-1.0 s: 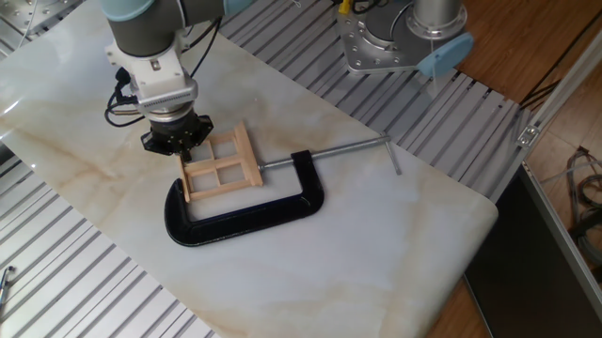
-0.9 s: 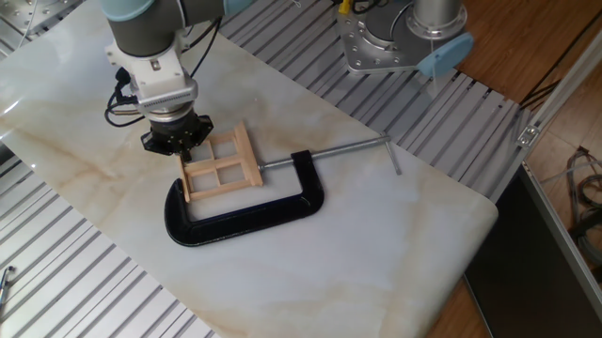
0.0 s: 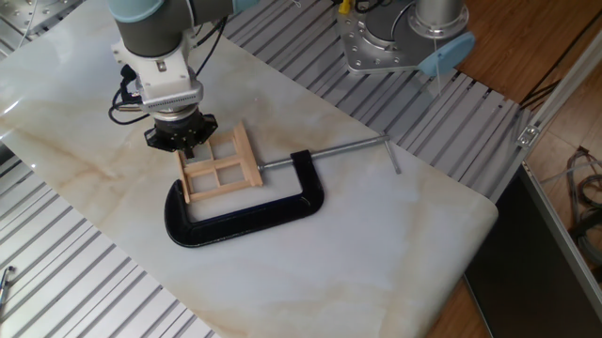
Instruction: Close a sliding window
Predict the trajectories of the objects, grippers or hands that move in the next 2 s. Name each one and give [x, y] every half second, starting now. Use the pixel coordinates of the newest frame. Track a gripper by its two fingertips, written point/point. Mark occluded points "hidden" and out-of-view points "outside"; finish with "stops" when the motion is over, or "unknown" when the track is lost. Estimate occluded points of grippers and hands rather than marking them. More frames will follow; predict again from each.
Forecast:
gripper: [191, 155]/[191, 155] [197, 148]/[197, 148] [198, 142]/[197, 141] [191, 145]/[191, 144] [181, 144]/[181, 144]

